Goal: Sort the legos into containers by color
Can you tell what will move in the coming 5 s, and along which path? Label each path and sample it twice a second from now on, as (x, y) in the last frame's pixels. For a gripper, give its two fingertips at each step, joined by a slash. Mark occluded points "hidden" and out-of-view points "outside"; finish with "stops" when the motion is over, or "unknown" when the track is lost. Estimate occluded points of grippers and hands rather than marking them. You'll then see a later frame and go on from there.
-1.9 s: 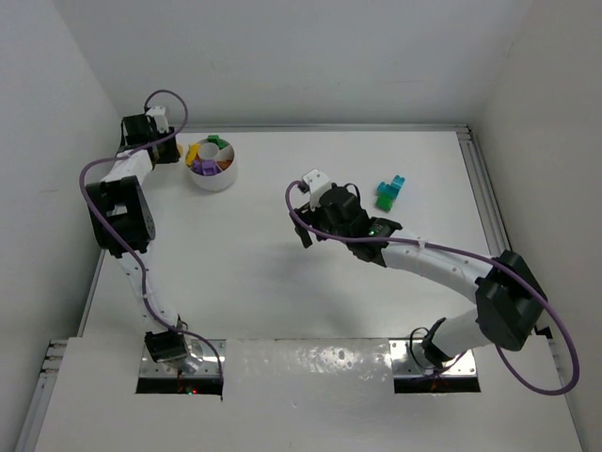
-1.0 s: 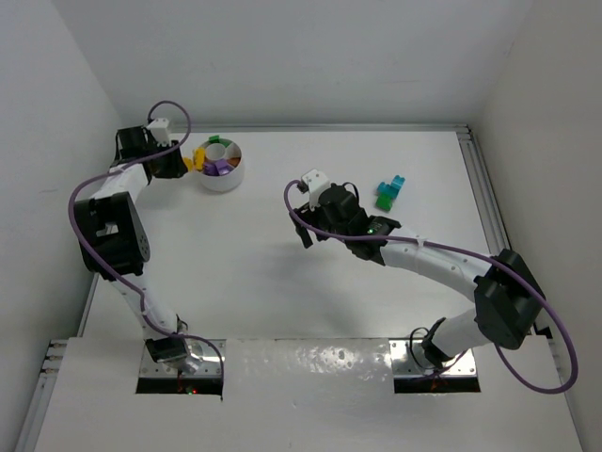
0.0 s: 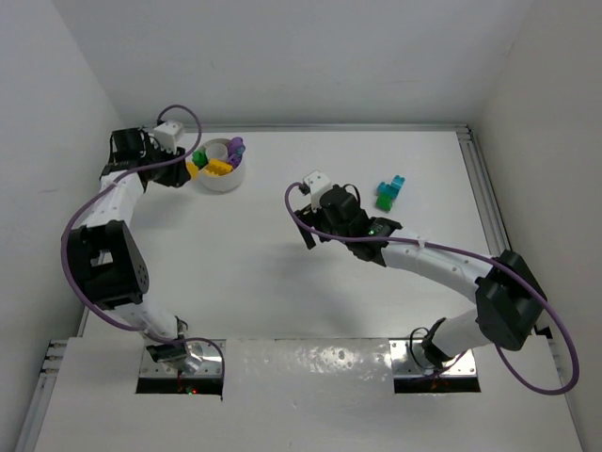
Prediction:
short yellow lego brick: (190, 169) (211, 160) (222, 156) (222, 167) (217, 170) (219, 168) (223, 158) (225, 146) (231, 153) (232, 169) (241, 191)
long yellow lego brick: (218, 167) (221, 167) (222, 167) (224, 166) (226, 163) stops
robot's left gripper: (182, 172)/(191, 176) (209, 160)/(215, 168) (216, 155)/(222, 161) (213, 164)/(218, 172) (210, 165)/(214, 174) (210, 167)/(214, 176) (219, 150)/(224, 157) (220, 144)/(227, 149) (223, 149)/(230, 155) (223, 153)/(228, 161) (242, 188)/(240, 200)
robot's right gripper: (301, 230)/(326, 213) (303, 231)/(327, 214) (304, 232)/(327, 215) (305, 234)/(329, 217) (305, 234)/(329, 217) (305, 234)/(329, 217) (305, 234)/(329, 217) (301, 232)/(325, 215) (301, 233)/(325, 215) (298, 230)/(322, 209) (268, 220)/(284, 190)

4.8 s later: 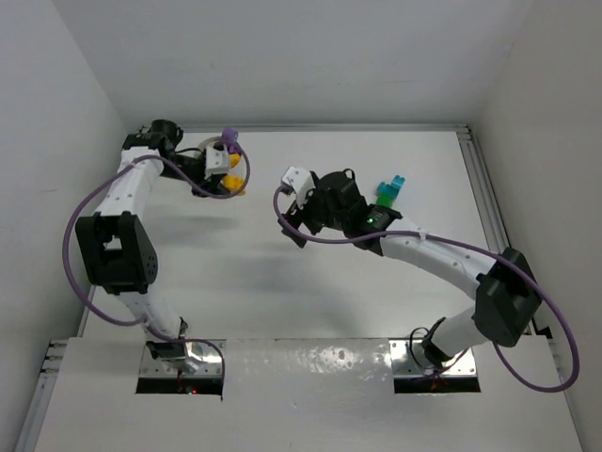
short yellow lego brick: (234, 185) (253, 202) (251, 202) (288, 201) (300, 206) (302, 213) (303, 216) stops
robot's left gripper: (232, 181)/(232, 192) (253, 201)/(251, 212) (252, 198)/(250, 211) (219, 150)/(223, 156) (207, 154)/(218, 165) (217, 155)/(225, 164) (217, 156)/(223, 163) (218, 164)/(221, 167) (221, 159)/(225, 163) (215, 151)/(221, 156) (207, 147)/(213, 153)
robot's right gripper: (283, 229)/(302, 200) (259, 219)/(271, 189) (256, 212)/(261, 201) (296, 207)/(304, 200) (301, 218)/(309, 211) (304, 225)/(312, 218) (305, 226)/(313, 220) stops

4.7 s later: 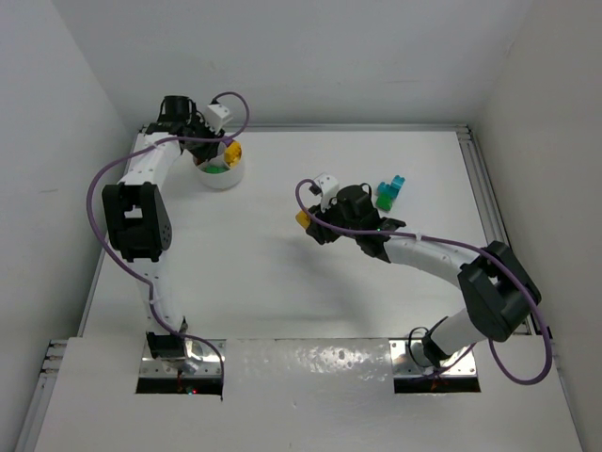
robot's left gripper: (212, 149)/(218, 154) (205, 147)/(212, 152) (202, 145)/(208, 150) (215, 130)/(231, 147) (233, 150)/(246, 162) (226, 148)/(236, 157) (226, 151)/(234, 158) (227, 151)/(233, 155) (228, 150)/(233, 154) (225, 141)/(230, 146) (223, 148)/(229, 151)

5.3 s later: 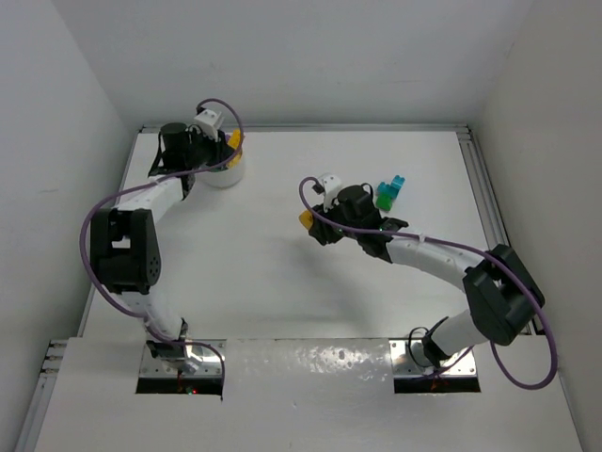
short yellow lego brick: (309, 220) (330, 241) stops
long yellow lego brick: (234, 140) (245, 130) (254, 138) (268, 157) (272, 169) (276, 162) (280, 155) (280, 153) (294, 176) (289, 188) (283, 201)
robot's left gripper: (229, 146)/(234, 149) (233, 134)/(239, 139) (242, 141)/(246, 146) (257, 158)/(259, 166) (263, 169)/(263, 177) (263, 158)/(264, 166) (269, 157)/(270, 165) (269, 154)/(270, 162) (267, 155)/(269, 179) (281, 179)/(281, 203) (287, 201)/(285, 215)
robot's right gripper: (311, 231)/(319, 225) (330, 248)/(339, 245) (325, 250)/(350, 238) (281, 179)/(300, 164) (267, 164)/(276, 153) (272, 179)/(282, 165) (270, 163)/(274, 157) (273, 159)/(275, 155) (289, 183)/(293, 176) (287, 214)/(290, 206) (285, 211)/(287, 204)

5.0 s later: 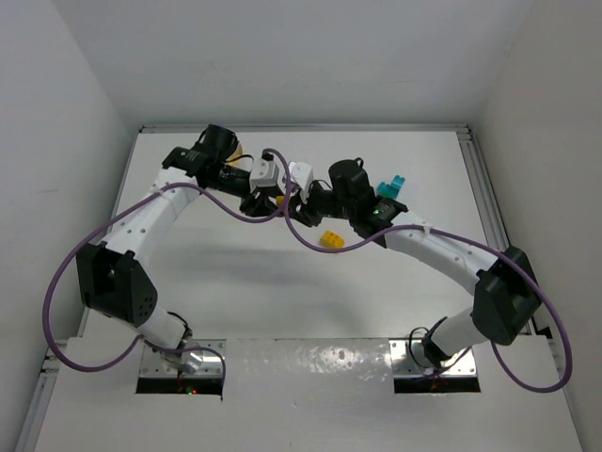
long yellow lego brick: (283, 201) (283, 197) (251, 153) (232, 137) (231, 139) (235, 148) (240, 153) (237, 152) (239, 149) hidden (239, 149)
robot's left gripper: (287, 201)/(285, 215) (288, 200)/(287, 209) (261, 152)/(265, 160) (224, 136)/(230, 140) (229, 130)/(235, 134) (232, 138)/(238, 141) (237, 140)/(245, 146) (231, 129)/(251, 142) (239, 123)/(251, 143) (279, 161)/(280, 186) (333, 227)/(323, 250)
robot's right gripper: (284, 211)/(287, 204) (284, 210)/(287, 203) (298, 211)/(319, 193) (302, 210)/(324, 195) (303, 211)/(325, 196) (305, 215)/(327, 200) (306, 217)/(327, 201) (306, 218)/(327, 202) (306, 220)/(327, 204) (343, 216)/(368, 210) (368, 235)/(394, 232)

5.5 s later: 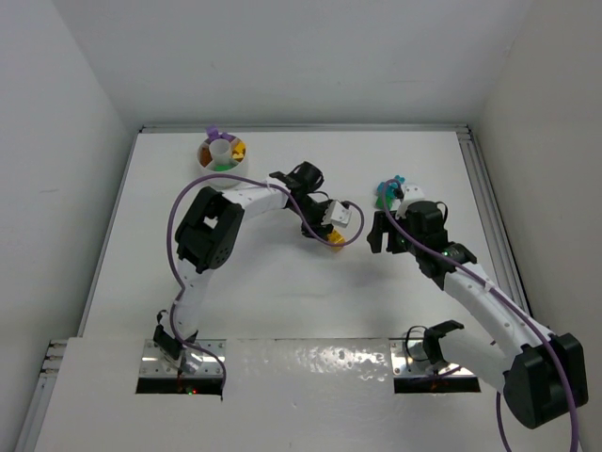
short yellow lego brick: (334, 240) (336, 239) (274, 144) hidden (275, 142) (288, 141) (293, 140) stops
robot's left gripper: (332, 229)/(328, 241) (332, 234)/(329, 243) (270, 145)/(275, 154) (215, 122)/(222, 130) (222, 137)/(223, 138) (235, 136)/(242, 144) (266, 125)/(281, 137) (256, 126)/(273, 137) (262, 140)/(278, 149) (280, 126)/(301, 141) (278, 117)/(302, 124)
robot's right gripper: (369, 237)/(394, 233) (369, 237)/(394, 233) (369, 237)/(394, 233) (363, 237)/(387, 233) (362, 237)/(386, 233) (361, 237)/(385, 233) (337, 178)/(363, 169) (304, 141)/(326, 137) (311, 102)/(317, 106) (323, 135)/(333, 141) (326, 126)/(335, 130)

